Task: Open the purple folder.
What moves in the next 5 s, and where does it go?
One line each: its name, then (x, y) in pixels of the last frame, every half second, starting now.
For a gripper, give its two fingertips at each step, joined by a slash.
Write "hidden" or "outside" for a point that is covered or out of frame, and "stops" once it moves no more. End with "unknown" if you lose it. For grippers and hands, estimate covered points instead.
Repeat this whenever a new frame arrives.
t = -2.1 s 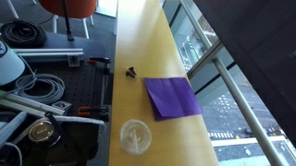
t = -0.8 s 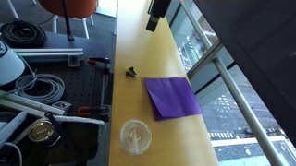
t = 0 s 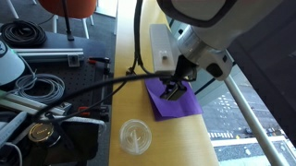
purple folder: (173, 98) (173, 98) (173, 98) (173, 98) (173, 97) (173, 95) (174, 94) (175, 101) (176, 113) (178, 121) (183, 118)
clear plastic cup with straw: (136, 137) (136, 137) (134, 138) (133, 138) (130, 134) (136, 136) (148, 142) (150, 145) (149, 145) (148, 146) (148, 148)
gripper: (162, 97)/(158, 75) (174, 116)/(170, 93) (177, 122)/(174, 100) (173, 124)/(172, 103) (168, 119)/(169, 100) (168, 110)/(168, 100) (172, 104)/(172, 104) (178, 100)/(178, 100) (179, 99)/(179, 99) (209, 107)/(208, 107) (200, 77)/(200, 77)

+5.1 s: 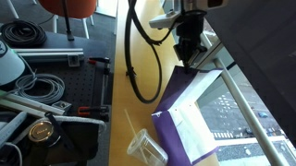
purple folder: (185, 117) (183, 115) (180, 117) (178, 113) (177, 107) (175, 105) (174, 106) (173, 110) stops
clear plastic cup with straw: (148, 149) (148, 147) (144, 149) (140, 151) (139, 152) (142, 149) (148, 146) stops
gripper: (189, 73)/(188, 73) (175, 75)/(175, 75) (165, 72)/(164, 72) (164, 65)/(163, 65) (162, 60)/(162, 60) (159, 59)/(158, 58) (161, 60)/(155, 56) (165, 59)/(159, 52) (174, 79)/(169, 66) (188, 77)/(178, 60) (189, 76)/(177, 58)

